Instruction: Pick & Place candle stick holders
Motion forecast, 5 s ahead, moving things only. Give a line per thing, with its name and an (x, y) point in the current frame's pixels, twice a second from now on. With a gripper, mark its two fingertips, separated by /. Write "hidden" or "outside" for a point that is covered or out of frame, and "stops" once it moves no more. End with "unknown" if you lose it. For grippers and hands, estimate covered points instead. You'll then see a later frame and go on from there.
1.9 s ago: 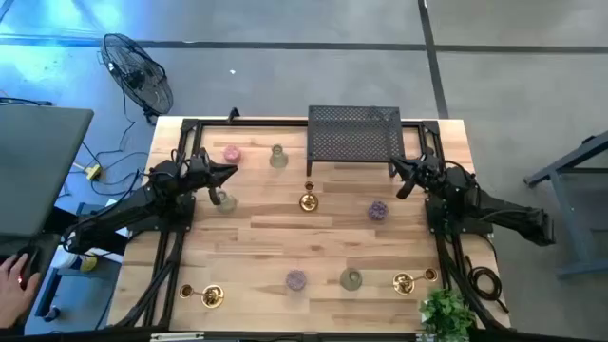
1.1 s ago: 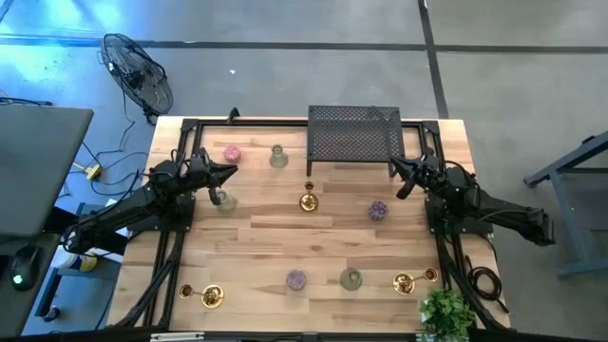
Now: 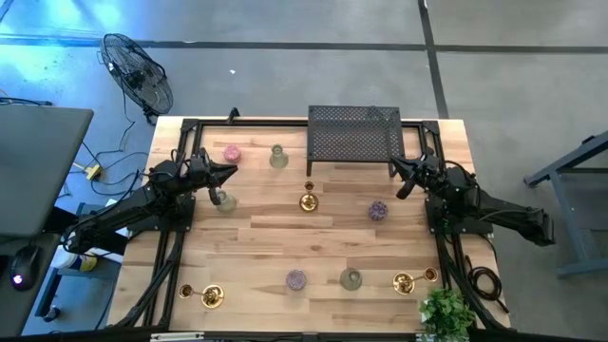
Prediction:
robot's right gripper: (390, 157)/(390, 157) (395, 151)/(395, 151) (407, 150)/(407, 150) (368, 160)/(368, 160) (372, 191)/(374, 189) (372, 215)/(387, 206) (367, 217)/(384, 205) (368, 219)/(382, 210) (345, 211)/(356, 199) (347, 126)/(359, 115) (348, 118)/(360, 108)

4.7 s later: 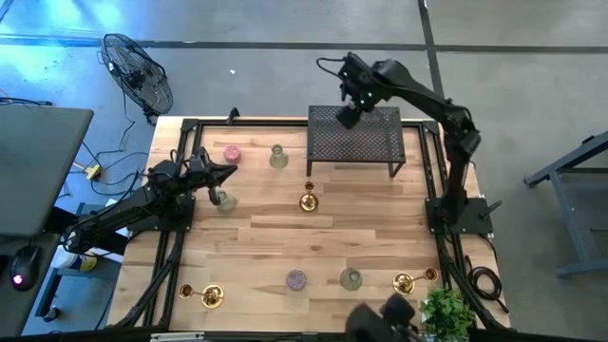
robot's right gripper: (349, 118)/(361, 108) (349, 115)/(361, 105) (350, 116)/(362, 106) (351, 116)/(363, 107) (350, 118)/(361, 108) (350, 118)/(362, 106) (351, 112)/(363, 100) (348, 119)/(350, 117) (335, 146)/(335, 145) (334, 149)/(334, 149) (334, 153)/(334, 153)

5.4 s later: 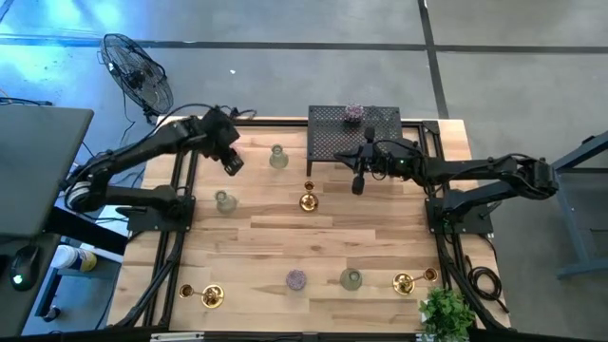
pink flower-shaped candle: hidden hidden (232, 155) (232, 155) (232, 155) (231, 157) (231, 157) (231, 157) (231, 156) (237, 161) (260, 188)
robot's left gripper: (234, 154)/(237, 157) (223, 150)/(234, 159) (224, 147)/(237, 158) (225, 148)/(238, 159) (225, 148)/(237, 159) (226, 150)/(238, 162) (226, 148)/(238, 161) (225, 150)/(237, 163) (225, 154)/(235, 165) (231, 154)/(238, 167) (262, 187)/(266, 202)

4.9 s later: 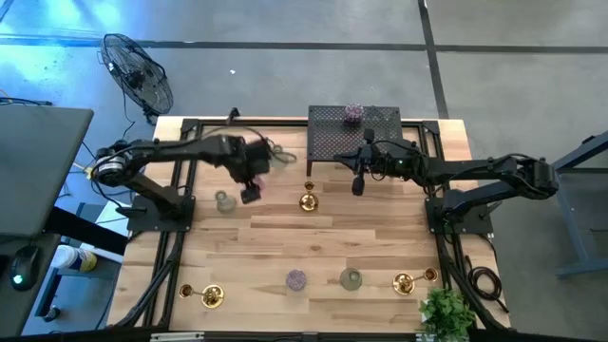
pink flower-shaped candle: (256, 183) (278, 207) (294, 222) (295, 228) (295, 230) (295, 230) (295, 230) (295, 230) hidden hidden hidden
robot's left gripper: (253, 179)/(257, 194) (288, 210)/(290, 226) (293, 213)/(295, 229) (293, 218)/(295, 236) (286, 218)/(285, 237) (284, 216)/(284, 217) (282, 188)/(282, 189) (281, 186)/(281, 186) stops
robot's right gripper: (334, 156)/(334, 156) (334, 157)/(334, 157) (334, 158)/(334, 158) (334, 158)/(334, 158) (335, 157)/(335, 157) (338, 181)/(338, 181) (318, 230)/(318, 229) (303, 238)/(303, 226) (294, 246)/(293, 224) (291, 241)/(288, 220) (292, 240)/(288, 219)

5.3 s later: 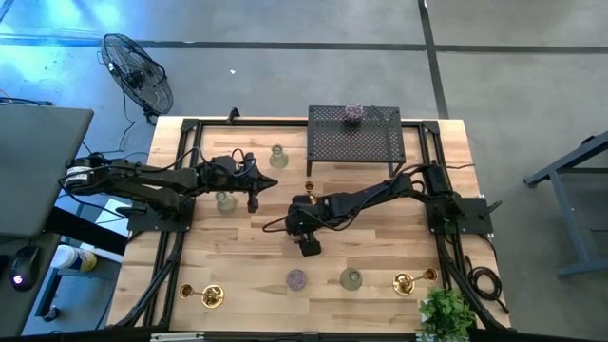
pink flower-shaped candle: (295, 231) (295, 232) (295, 232) (313, 241) (350, 205) (376, 137) (383, 106) stops
robot's right gripper: (294, 242)/(290, 222) (294, 245)/(290, 226) (294, 244)/(291, 227) (309, 254)/(305, 236) (347, 220)/(349, 201) (368, 135)/(380, 124) (373, 114)/(386, 106) stops

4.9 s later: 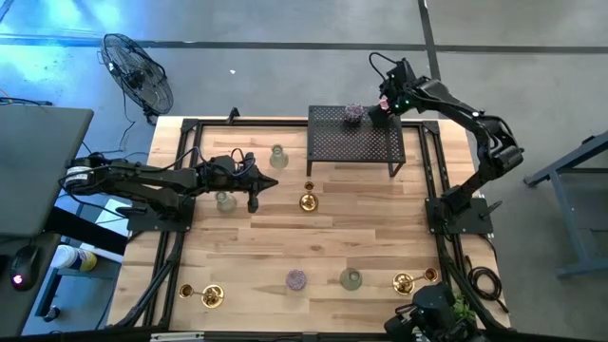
robot's left gripper: (278, 182)/(278, 183) (278, 182)/(278, 183) (278, 182)/(278, 183) (278, 182)/(278, 183) (278, 182)/(278, 183) (278, 182)/(278, 183) (278, 182)/(278, 183) (278, 182)/(278, 183) (278, 183)/(278, 183) (281, 210)/(281, 210) (290, 251)/(289, 251)
robot's right gripper: (375, 114)/(389, 106) (375, 114)/(390, 105) (373, 104)/(388, 93) (348, 129)/(351, 124) (351, 122)/(351, 122) (352, 117)/(352, 117) (357, 120)/(357, 120) (360, 116)/(360, 116) (354, 119)/(354, 119) (341, 150)/(341, 150) (344, 159)/(344, 159)

